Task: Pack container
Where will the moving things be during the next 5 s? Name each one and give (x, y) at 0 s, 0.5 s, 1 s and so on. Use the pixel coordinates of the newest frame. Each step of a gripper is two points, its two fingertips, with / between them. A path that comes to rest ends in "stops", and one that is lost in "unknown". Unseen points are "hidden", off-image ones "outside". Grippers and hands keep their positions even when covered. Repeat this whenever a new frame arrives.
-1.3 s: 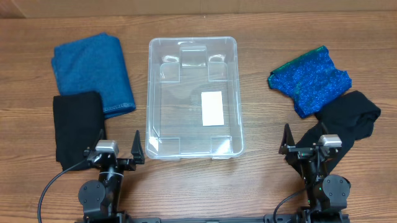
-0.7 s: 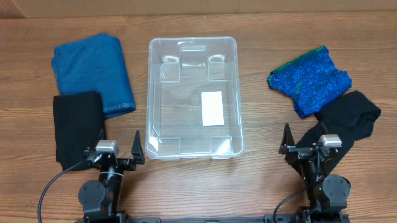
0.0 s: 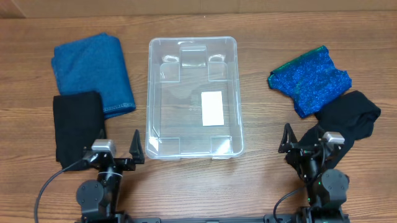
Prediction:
blue sequined cloth: (310, 81) (310, 81) (310, 81) (310, 81) (303, 53) (230, 55) (186, 86) (192, 92) (196, 92) stops
robot's left gripper: (103, 131)/(135, 131) (86, 107)/(121, 100) (87, 103)/(121, 95) (87, 101)/(121, 93) (87, 101)/(121, 93) (86, 101)/(121, 93) (86, 101)/(121, 93) (86, 101)/(121, 93) (86, 101)/(120, 93) (85, 99)/(119, 90) (84, 98)/(119, 89)
robot's right gripper: (288, 125)/(317, 127) (313, 69)/(342, 83) (329, 72)/(350, 90) (318, 80)/(338, 97) (311, 78)/(311, 79) (245, 42)/(245, 42) (189, 83)/(190, 83) (208, 69)/(238, 62) (358, 79)/(389, 107) (335, 147)/(347, 175) (320, 145)/(321, 148)

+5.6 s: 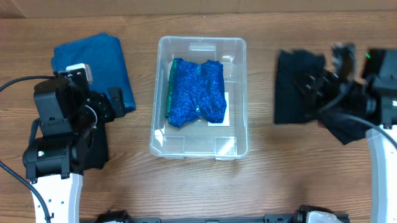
long black cloth: (300, 87) (238, 81) (214, 80) (216, 80) stops
small folded black cloth: (348, 116) (348, 116) (348, 116) (347, 116) (347, 115) (340, 95) (232, 79) (212, 118) (207, 131) (203, 133) (203, 133)
robot's left gripper: (84, 98)/(119, 89) (84, 98)/(119, 89) (84, 98)/(119, 89) (84, 98)/(119, 89) (84, 98)/(119, 89) (84, 98)/(119, 89) (84, 98)/(119, 89) (84, 98)/(119, 89) (84, 98)/(119, 89) (84, 101)/(119, 92) (41, 137)/(62, 114)
robot's right gripper: (293, 78)/(294, 79) (207, 69)/(208, 69) (222, 41)/(254, 46) (380, 99)/outside (353, 110)/(366, 134) (346, 99)/(347, 100) (222, 51)/(223, 51) (217, 123)/(217, 122) (204, 150)/(198, 128) (206, 83)/(232, 58) (290, 65)/(325, 66)

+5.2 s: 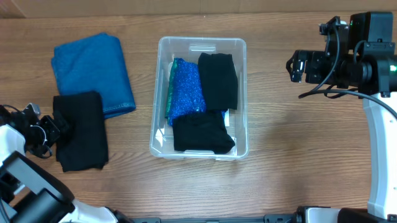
rectangular folded black cloth: (80, 131) (84, 131) (128, 129) (171, 127) (196, 125) (196, 123) (194, 123) (192, 123) stops
robot's left gripper: (53, 140)/(72, 120) (74, 130)/(83, 122) (91, 85)/(92, 84) (206, 106)/(207, 108) (196, 113)/(203, 120) (172, 75)/(202, 92) (181, 117)/(182, 117) (170, 96)/(177, 98) (56, 77)/(89, 62) (48, 94)/(65, 75) (71, 86)/(82, 72)

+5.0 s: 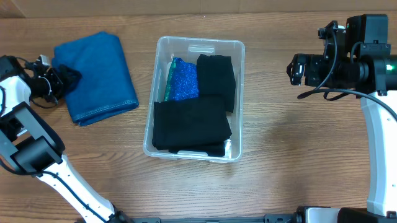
folded blue jeans: (96, 78) (133, 74) (194, 68) (196, 73) (201, 87) (198, 93) (195, 96) stops
robot's left gripper: (69, 87)/(81, 72) (84, 59)/(85, 58) (183, 52)/(184, 52) (218, 60)/(220, 60) (200, 80)/(202, 80) (141, 58)/(150, 57) (174, 55)/(174, 55) (181, 83)/(181, 83) (121, 33)/(160, 33) (65, 56)/(101, 43) (52, 112)/(97, 102)
robot's right gripper: (289, 71)/(323, 72) (289, 73)/(322, 75) (289, 74)/(322, 75) (289, 74)/(322, 76) (288, 75)/(322, 76) (288, 75)/(322, 76) (289, 74)/(322, 76) (288, 74)/(322, 76) (281, 59)/(316, 57) (256, 53)/(288, 47) (287, 79)/(327, 74)

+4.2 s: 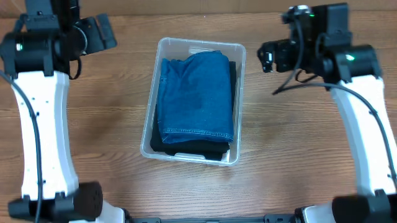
robot's left gripper: (70, 42)/(108, 29) (59, 65)/(98, 54) (67, 150)/(108, 141) (75, 170)/(115, 160) (75, 170)/(115, 160) (75, 170)/(115, 160) (75, 170)/(115, 160) (76, 167)/(116, 159) (97, 137)/(131, 134) (106, 131)/(139, 131) (106, 131)/(139, 131)
robot's right gripper: (259, 53)/(291, 46) (270, 49)/(306, 43) (286, 120)/(322, 115) (283, 150)/(317, 146) (287, 148)/(322, 142) (276, 128)/(308, 124) stops

